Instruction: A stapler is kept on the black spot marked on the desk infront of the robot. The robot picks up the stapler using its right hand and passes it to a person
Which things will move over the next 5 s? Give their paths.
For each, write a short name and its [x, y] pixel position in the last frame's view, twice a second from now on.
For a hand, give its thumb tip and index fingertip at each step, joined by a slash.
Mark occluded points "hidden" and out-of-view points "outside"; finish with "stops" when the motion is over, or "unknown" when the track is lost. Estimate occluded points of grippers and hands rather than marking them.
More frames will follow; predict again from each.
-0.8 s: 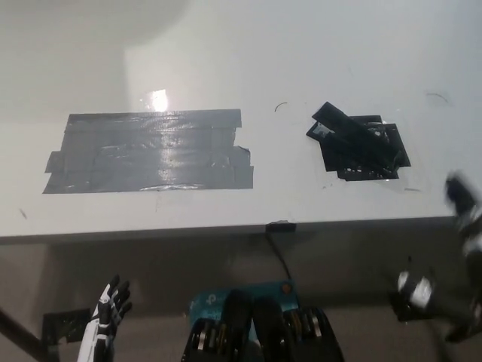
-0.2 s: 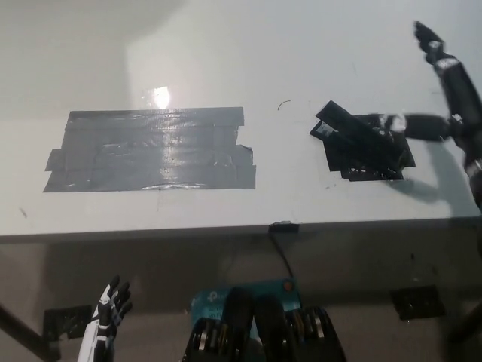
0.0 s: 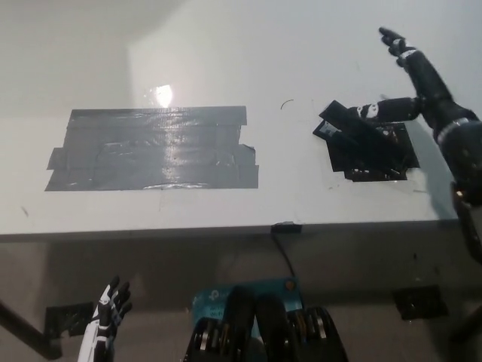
black stapler: [359, 140] [359, 140] [359, 140] [362, 140] [365, 142] [381, 138] [390, 130] [378, 109] [356, 78] [317, 27] [278, 33]
left robot hand: [105, 304]/[117, 277] [106, 305]/[120, 277] [108, 304]/[121, 277] [108, 300]/[122, 273] [108, 296]/[122, 268] [108, 295]/[122, 267] [108, 295]/[122, 267] [108, 295]/[122, 267] [108, 295]/[122, 268] [110, 291]/[123, 264] [112, 286]/[126, 259]
right robot hand: [346, 112]/[380, 29] [325, 147]/[346, 81] [323, 155]/[340, 87] [332, 151]/[347, 100] [339, 151]/[355, 111] [359, 137]/[382, 107] [369, 114]/[397, 104] [355, 86]/[386, 87] [333, 56]/[367, 58] [305, 10]/[338, 11] [253, 26]/[286, 2]
human hand: outside outside outside outside outside outside outside outside [344, 17]/[315, 86] [344, 17]/[334, 85] [339, 12]/[319, 73]

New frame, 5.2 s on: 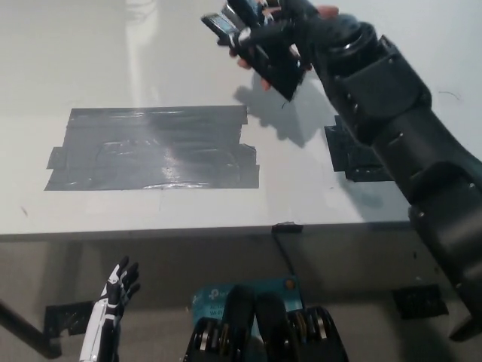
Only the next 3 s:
black stapler: [261, 44] [268, 51] hidden hidden hidden hidden hidden
left robot hand: [114, 284]/[127, 256] [112, 281]/[126, 254] [115, 282]/[128, 256] [116, 283]/[130, 257] [121, 270]/[134, 245] [126, 259]/[138, 234] [130, 281]/[142, 257]
right robot hand: [226, 41]/[260, 3] [250, 66]/[274, 3] [266, 33]/[302, 0] [289, 109]/[311, 11] [334, 277]/[349, 176] [335, 314]/[371, 223] [338, 336]/[372, 256]
human hand: [336, 11]/[308, 68] [337, 20]/[307, 74] outside outside outside outside outside

